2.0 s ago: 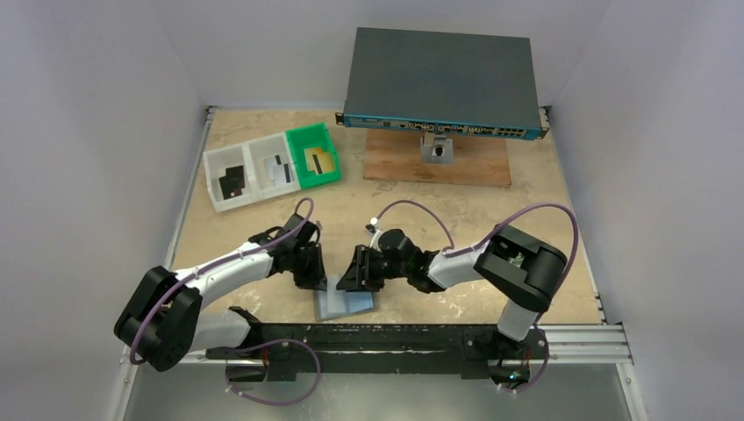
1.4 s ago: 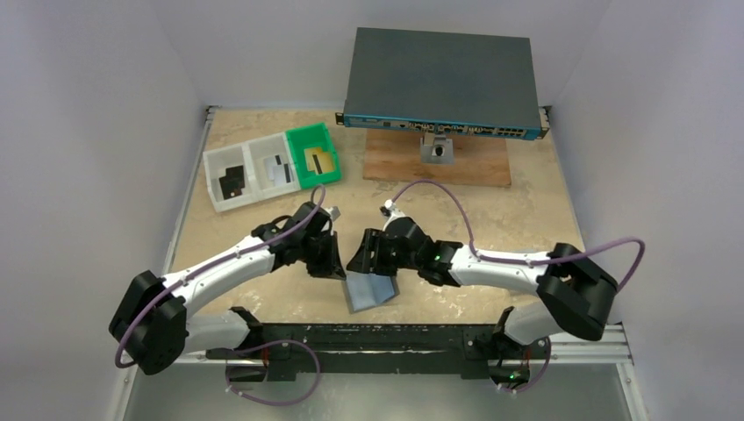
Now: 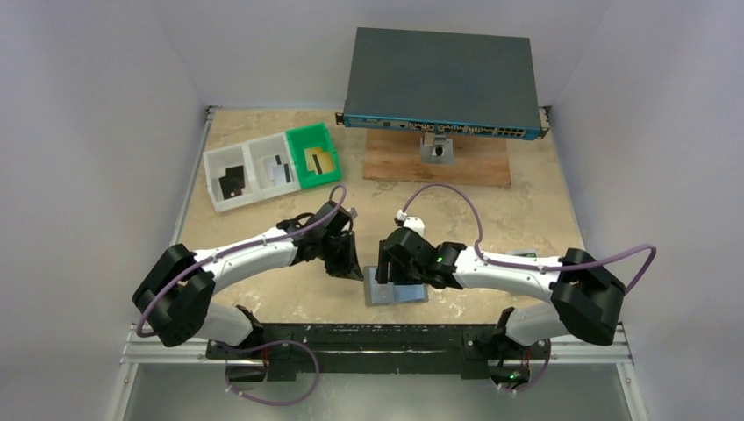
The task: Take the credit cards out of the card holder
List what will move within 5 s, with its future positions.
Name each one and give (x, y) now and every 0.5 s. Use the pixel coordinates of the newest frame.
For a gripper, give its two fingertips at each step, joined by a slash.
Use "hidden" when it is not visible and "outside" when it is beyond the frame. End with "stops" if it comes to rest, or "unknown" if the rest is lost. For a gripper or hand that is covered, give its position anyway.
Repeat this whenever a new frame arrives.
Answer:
grey card holder with blue sleeves: (395, 285) (394, 285) (384, 284) (373, 286) (373, 287) (374, 287) (375, 287) (375, 287) stops
silver credit card: (381, 286) (380, 286) (369, 283) (359, 282) (359, 283) (360, 284) (361, 284) (362, 284) (365, 284) stops
robot's left gripper: (362, 277)/(363, 277) (369, 279)/(370, 279) (358, 283)/(358, 283) (350, 276)/(351, 276) (347, 275)/(348, 275) (350, 279)/(351, 279) stops
robot's right gripper: (377, 276)/(397, 276) (378, 283)/(394, 283) (360, 282)/(377, 283) (354, 284)/(368, 285) (358, 286)/(372, 288) (359, 284)/(371, 286) (365, 284)/(371, 286) (369, 286)/(371, 287) (374, 285)/(375, 286) (377, 284)/(378, 285) (381, 284)/(382, 285)

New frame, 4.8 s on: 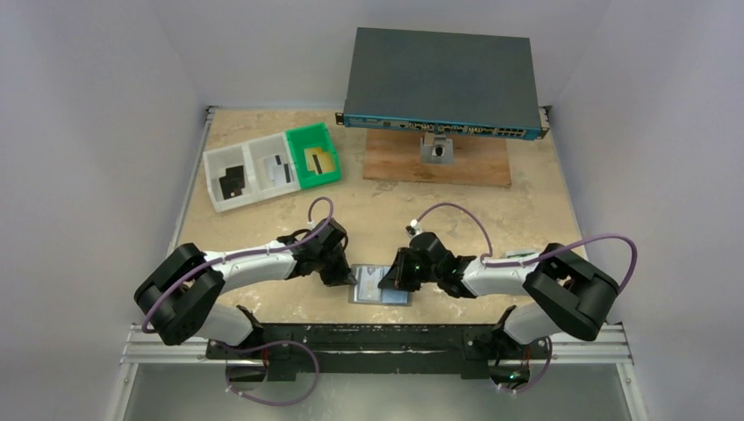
silver credit card: (370, 284) (371, 284) (372, 284) (373, 284) (371, 284) (375, 284) (380, 284) (386, 283) (394, 279) (383, 265) (373, 257)
robot's left gripper: (353, 282)/(354, 282) (353, 282)/(354, 282) (353, 282)/(354, 282) (352, 282)/(353, 282) (352, 282)/(353, 282) (352, 282)/(352, 282) (351, 282)/(352, 282) (351, 282)/(352, 282) (347, 284)/(347, 283) (350, 262)/(363, 259) (356, 264)/(368, 260)
robot's right gripper: (380, 284)/(381, 284) (380, 283)/(384, 284) (375, 283)/(377, 284) (381, 283)/(384, 284) (376, 283)/(379, 284) (383, 282)/(384, 282) (389, 282)/(391, 283) (395, 282)/(396, 282) (402, 277)/(403, 277) (390, 262)/(391, 262) (381, 254)/(382, 255)

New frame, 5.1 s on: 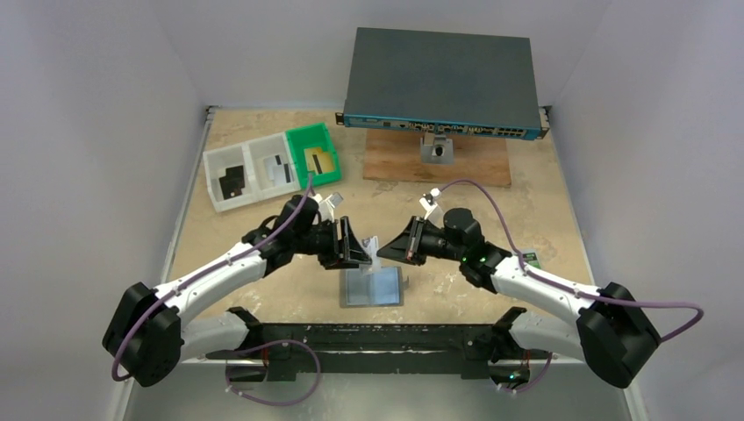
silver credit card: (371, 255) (371, 255) (342, 239) (286, 194) (277, 167) (280, 167) (278, 169) hidden (277, 170) stops
robot's left gripper: (359, 264)/(370, 260) (369, 257)/(369, 257) (341, 242)/(342, 242) (283, 191)/(284, 190) (276, 165)/(277, 164) (272, 156)/(276, 154) (263, 158)/(274, 150) (292, 201)/(305, 195) (319, 253)/(333, 250) (317, 268)/(330, 265) (320, 269)/(332, 266)
robot's right gripper: (378, 252)/(379, 253) (380, 255)/(382, 256) (377, 240)/(400, 247) (387, 244)/(413, 249) (391, 246)/(418, 250) (393, 246)/(421, 250) (393, 246)/(421, 250) (388, 250)/(416, 252) (367, 273)/(394, 271) (347, 285)/(369, 282) (350, 287)/(365, 284)

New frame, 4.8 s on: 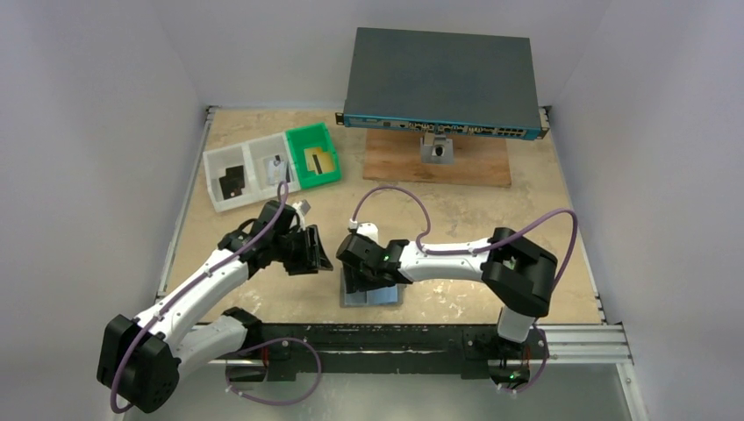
grey card holder with blue sleeves: (372, 286) (371, 286) (361, 287) stops
robot's left gripper: (319, 270)/(332, 267) (320, 272)/(333, 269) (325, 279)/(337, 276) (336, 281)/(342, 279) (333, 279)/(340, 278) (340, 272)/(344, 272) (342, 271)/(343, 271) (346, 272)/(350, 271) (363, 265)/(373, 264) (365, 266)/(381, 263) (356, 258)/(374, 256)
robot's right gripper: (349, 287)/(366, 284) (348, 287)/(366, 284) (356, 287)/(361, 286) (346, 286)/(348, 286) (346, 286)/(348, 286) (346, 286)/(348, 286) (346, 287)/(357, 285) (354, 282)/(369, 280) (365, 272)/(381, 270) (373, 277)/(389, 275) (371, 276)/(387, 274)

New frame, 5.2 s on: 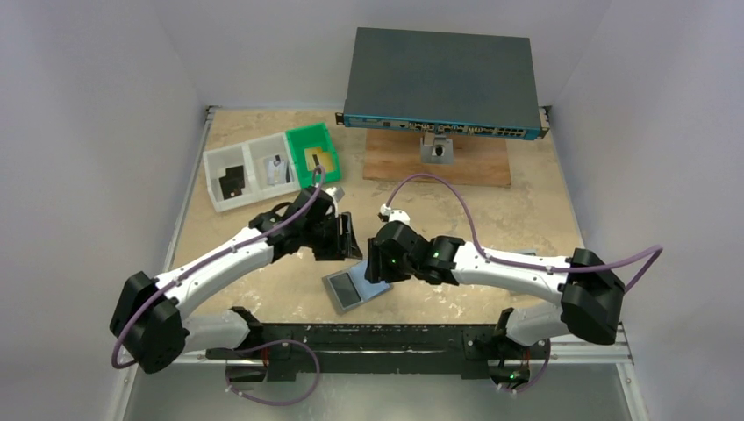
grey card holder with blue sleeves: (357, 287) (357, 287) (357, 287) (360, 288) (365, 290) (370, 290) stops
black credit card: (345, 290) (345, 290) (346, 290) (348, 290) (351, 290) (355, 290) (358, 290) (359, 289) (361, 288) (366, 288) (369, 287)
robot's left gripper: (345, 257)/(361, 256) (329, 283)/(331, 283) (336, 286)/(337, 286) (334, 290)/(335, 290) (341, 287)/(342, 286) (346, 286)/(347, 286) stops
robot's right gripper: (367, 275)/(382, 273) (355, 282)/(368, 279) (346, 291)/(358, 288) (342, 293)/(354, 291) (350, 292)/(360, 293) (359, 291)/(363, 292) (362, 291)/(364, 292) (364, 290)/(365, 291) (367, 287)/(368, 288) (372, 287)/(375, 289) (367, 287)/(368, 288)

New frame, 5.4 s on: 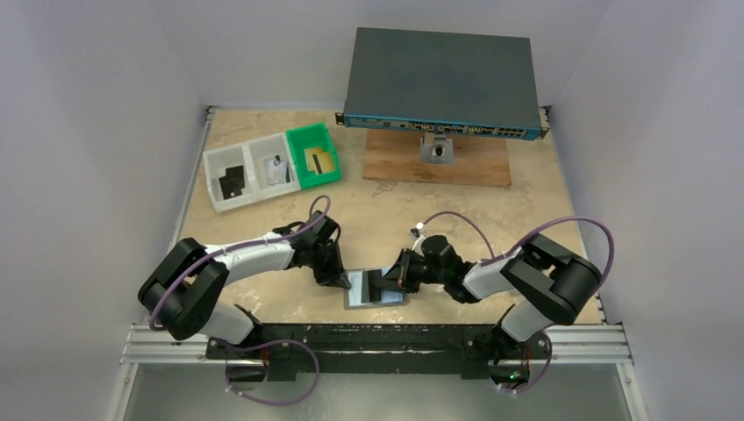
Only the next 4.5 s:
black credit card: (372, 286) (380, 279) (376, 268) (372, 261) (365, 254) (364, 255) (347, 251) (305, 236) (255, 195) (234, 180)
robot's left gripper: (347, 285)/(347, 285) (345, 284)/(346, 284) (340, 277)/(341, 277) (342, 265)/(358, 262) (354, 259)/(364, 255) (363, 255)/(363, 255) (352, 258)/(353, 258) (304, 237)/(305, 237) (255, 196)/(256, 196) (225, 165)/(226, 164)
robot's right gripper: (376, 284)/(377, 285) (385, 278)/(386, 278) (381, 267)/(382, 267) (378, 258)/(379, 258) (369, 252)/(370, 253) (371, 254)/(372, 255) (372, 240)/(390, 248) (384, 245)/(407, 252) (386, 248)/(410, 254) (389, 246)/(414, 252)

